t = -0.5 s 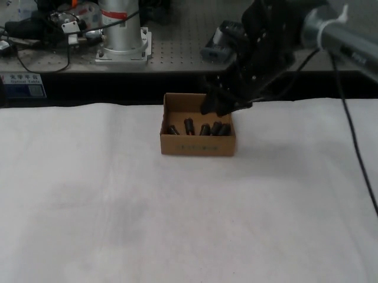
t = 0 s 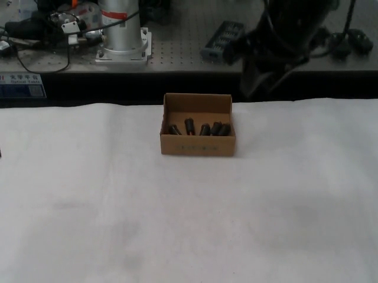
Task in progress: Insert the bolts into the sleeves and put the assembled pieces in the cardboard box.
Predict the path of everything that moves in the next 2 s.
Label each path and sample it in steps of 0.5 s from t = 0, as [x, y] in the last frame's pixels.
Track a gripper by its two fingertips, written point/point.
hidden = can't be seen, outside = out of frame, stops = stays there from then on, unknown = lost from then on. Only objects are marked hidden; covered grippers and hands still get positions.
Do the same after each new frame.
black bolt and sleeve assembly: [176, 131] [183, 130] [186, 129] stops
robot's right gripper: [244, 83]/[262, 79] [323, 182]/[346, 171] outside outside outside

